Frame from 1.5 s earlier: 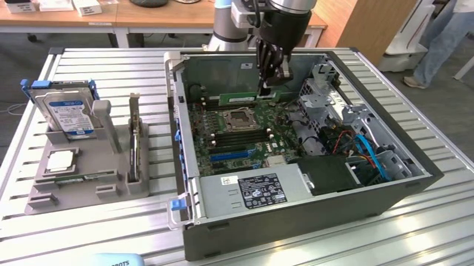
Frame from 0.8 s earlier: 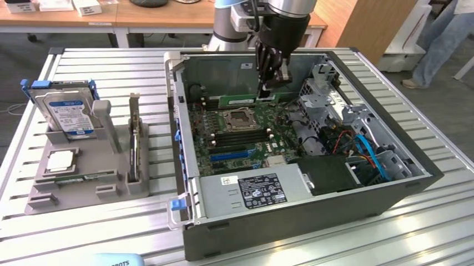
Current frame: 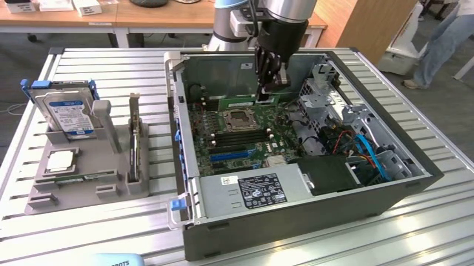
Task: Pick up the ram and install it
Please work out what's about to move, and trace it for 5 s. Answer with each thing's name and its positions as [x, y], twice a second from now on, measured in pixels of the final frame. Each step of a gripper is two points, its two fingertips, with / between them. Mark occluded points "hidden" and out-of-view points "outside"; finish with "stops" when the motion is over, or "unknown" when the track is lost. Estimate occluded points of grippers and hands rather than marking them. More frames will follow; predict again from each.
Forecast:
green RAM stick: [248, 103] [248, 105] [248, 107] [248, 109] [248, 110] [247, 111] [247, 111] stops
black robot gripper: [264, 101]/[263, 99] [263, 103]/[262, 101] [263, 105]/[262, 103] [262, 107]/[261, 104] [262, 108]/[261, 106] [262, 109]/[261, 107] stops

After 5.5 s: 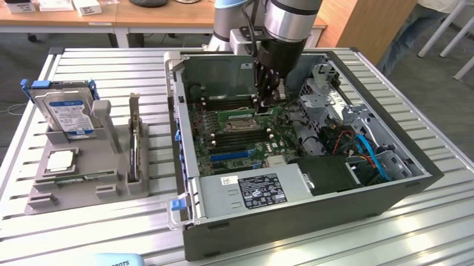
green RAM stick: [249, 115] [248, 116] [248, 118] [248, 119] [247, 121] [247, 121] [248, 122] [248, 122] stops
black robot gripper: [263, 113]/[262, 111] [262, 115]/[261, 113] [261, 117]/[260, 114] [261, 118]/[260, 116] [260, 119]/[259, 117] [260, 120]/[259, 117] [260, 120]/[260, 118] stops

